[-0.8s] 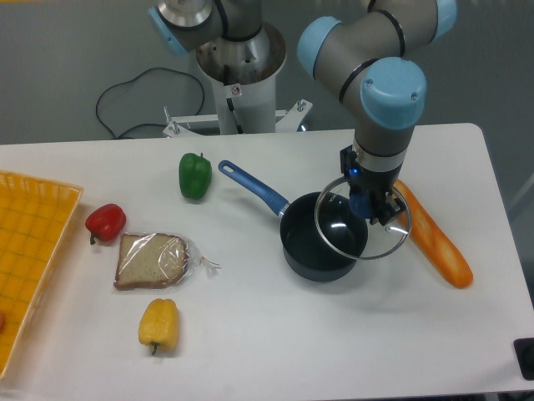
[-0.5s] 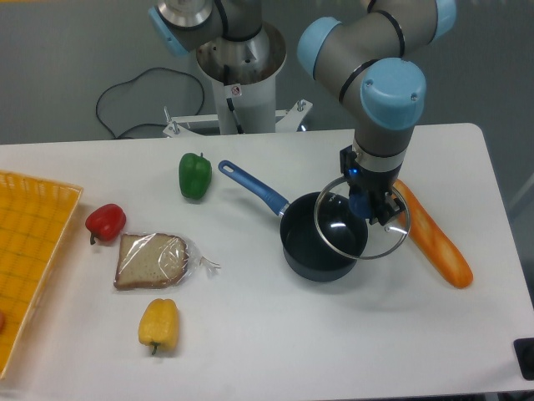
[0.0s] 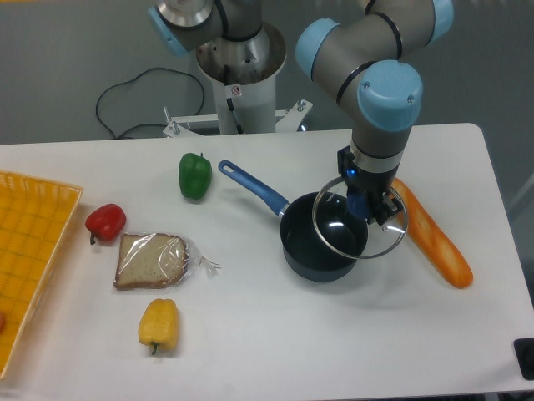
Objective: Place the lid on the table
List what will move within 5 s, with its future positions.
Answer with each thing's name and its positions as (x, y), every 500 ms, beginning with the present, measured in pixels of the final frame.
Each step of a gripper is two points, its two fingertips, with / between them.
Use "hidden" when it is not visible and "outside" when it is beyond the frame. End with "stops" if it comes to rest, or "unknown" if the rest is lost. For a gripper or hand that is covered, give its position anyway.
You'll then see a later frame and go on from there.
glass lid with blue knob: (360, 217) (359, 226) (336, 251) (311, 269) (287, 281) (268, 289) (258, 295) (253, 302) (252, 307) (253, 310) (253, 312)
gripper: (371, 218)/(354, 197) (373, 226)/(354, 206) (352, 247)/(329, 230) (326, 265)/(301, 251) (301, 273)/(273, 264) (282, 281)/(254, 274) (275, 284)/(248, 277) (269, 290)/(242, 283) (268, 299)/(241, 291) stops

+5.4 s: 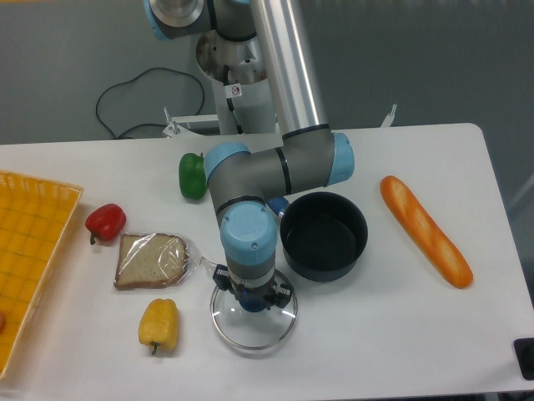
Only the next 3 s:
gripper: (269, 305)/(242, 296) (270, 305)/(242, 297) (270, 307)/(242, 298) (271, 307)/(241, 298) (271, 308)/(241, 298) (278, 311)/(236, 295) (276, 311)/(241, 282)

